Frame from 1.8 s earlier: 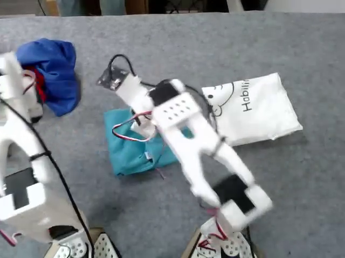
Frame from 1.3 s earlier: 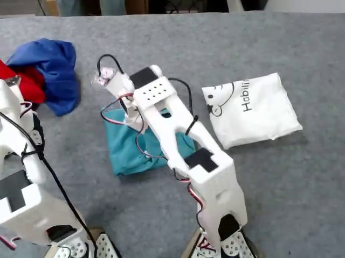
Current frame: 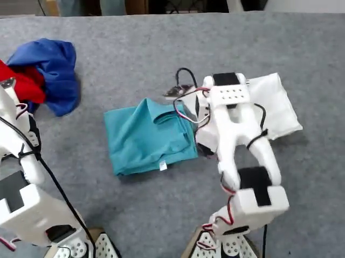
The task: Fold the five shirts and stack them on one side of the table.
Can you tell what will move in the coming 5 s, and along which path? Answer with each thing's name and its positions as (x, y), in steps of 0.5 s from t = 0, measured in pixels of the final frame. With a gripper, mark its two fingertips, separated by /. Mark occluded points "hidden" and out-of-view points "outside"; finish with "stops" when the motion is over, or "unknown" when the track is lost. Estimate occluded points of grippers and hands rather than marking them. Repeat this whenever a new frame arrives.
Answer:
left gripper: (29, 153)/(38, 153) (30, 154)/(40, 154) (43, 150)/(52, 149) (60, 144)/(68, 143) (82, 135)/(91, 135) (105, 126)/(114, 126) (100, 120)/(113, 120) (96, 116)/(113, 115) (94, 118)/(112, 116) (85, 118)/(103, 116) (86, 119)/(108, 115)
right gripper: (205, 155)/(211, 155) (179, 146)/(185, 144) (183, 138)/(189, 135) (192, 130)/(199, 128) (191, 124)/(197, 122) (190, 118)/(196, 116) (189, 139)/(195, 137) (185, 153)/(192, 152) (172, 144)/(185, 141) (168, 146)/(186, 142) (168, 143)/(185, 143)

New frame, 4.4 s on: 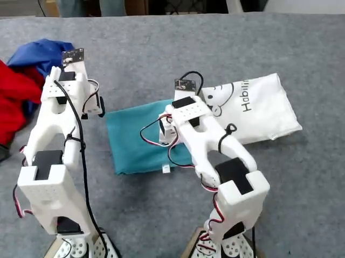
teal shirt: (153, 137) (153, 137) (153, 136) (153, 135) (154, 132) (155, 119) (168, 109) (207, 103) (247, 98) (256, 102) (260, 108)
left gripper: (85, 118)/(102, 116) (85, 118)/(106, 114) (93, 121)/(115, 117) (101, 125)/(125, 120) (117, 115)/(122, 116) (118, 98)/(122, 99) (131, 92)/(136, 92) (167, 95)/(172, 95) (204, 99)/(209, 97) (209, 102)/(216, 97) (188, 95)/(200, 88)
right gripper: (168, 146)/(186, 142) (168, 143)/(184, 142) (168, 143)/(187, 143) (168, 144)/(190, 144) (169, 141)/(189, 141) (174, 127)/(189, 126) (189, 111)/(204, 111) (230, 109)/(244, 109) (271, 107)/(283, 107) (280, 108)/(292, 108) (283, 106)/(295, 106)

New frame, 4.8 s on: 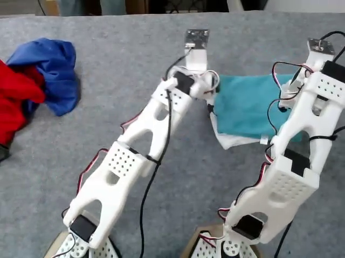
red shirt: (13, 98) (13, 98) (13, 98) (13, 98) (15, 98) (44, 121) (98, 153) (131, 174) (125, 177) (120, 174) (130, 154)
left gripper: (208, 103)/(217, 94) (160, 83)/(175, 80) (80, 97)/(95, 91) (1, 110)/(15, 101) (4, 102)/(9, 99) (35, 119)/(42, 116) (90, 156)/(98, 151) (80, 164)/(92, 151) (40, 160)/(54, 147) (37, 167)/(50, 159) (60, 165)/(73, 160)
right gripper: (282, 111)/(294, 110) (285, 98)/(297, 99) (271, 96)/(283, 97) (257, 95)/(269, 96) (241, 90)/(254, 91) (241, 89)/(254, 90) (236, 89)/(249, 90) (187, 111)/(201, 109) (140, 154)/(152, 150) (128, 157)/(135, 154) (139, 133)/(145, 130)

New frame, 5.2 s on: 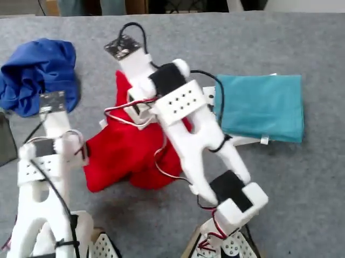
red shirt: (138, 142) (151, 146) (149, 146) (150, 144) (150, 144) (150, 144) (150, 144) (150, 144) (150, 144) (137, 134) (107, 124)
left gripper: (74, 164)/(87, 160) (100, 164)/(109, 164) (31, 154)/(40, 153) outside outside (75, 139)/(87, 137) (82, 147)/(93, 145) (74, 149)/(85, 149) (76, 153)/(87, 153) (54, 121)/(59, 119) (13, 98)/(18, 95)
right gripper: (147, 124)/(153, 120) (164, 127)/(170, 124) (164, 127)/(172, 124) (109, 154)/(120, 149) (114, 136)/(124, 132) (176, 116)/(186, 115) (203, 110)/(212, 110) (203, 110)/(212, 110) (203, 110)/(212, 110) (205, 108)/(214, 108) (182, 114)/(192, 113)

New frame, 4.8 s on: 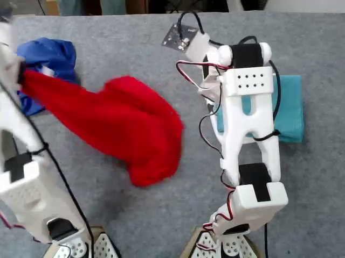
red shirt: (120, 123) (87, 127) (79, 131) (105, 152) (111, 159) (112, 159) (112, 159) (112, 159) (114, 157) (116, 155) (100, 159)
left gripper: (18, 82)/(23, 78) (6, 123)/(10, 120) (4, 167)/(9, 165) (7, 186)/(11, 183) (7, 185)/(11, 182) (6, 184)/(11, 181) (6, 184)/(11, 181) (6, 184)/(11, 181) (9, 176)/(13, 173) (11, 166)/(16, 163) (14, 157)/(19, 154)
right gripper: (208, 104)/(217, 104) (145, 130)/(155, 127) (122, 147)/(130, 143) (153, 172)/(161, 171) (171, 172)/(181, 169) (139, 129)/(149, 124) (119, 115)/(131, 109) (119, 117)/(126, 113) (122, 106)/(129, 102) (126, 91)/(132, 88) (142, 86)/(147, 74)

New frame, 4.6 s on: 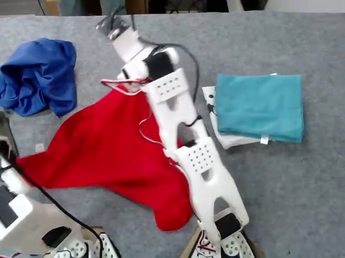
red shirt: (117, 154) (96, 160) (75, 165) (57, 170) (49, 172) (51, 172) (62, 160) (74, 145) (84, 136) (91, 130) (97, 125)
left gripper: (12, 164)/(17, 161) (15, 156)/(20, 153) (18, 147)/(23, 145) (20, 141)/(26, 139) outside (0, 164)/(3, 161) (0, 159)/(2, 156) (0, 152)/(2, 149) (1, 151)/(3, 148) (1, 153)/(4, 150) (2, 154)/(6, 151)
right gripper: (127, 88)/(133, 85) (146, 85)/(150, 71) (165, 83)/(167, 57) (171, 92)/(174, 61) (127, 149)/(136, 136) (121, 156)/(128, 151) (131, 141)/(137, 137) (138, 129)/(145, 126) (138, 123)/(145, 119) (133, 120)/(141, 117) (129, 116)/(138, 113)

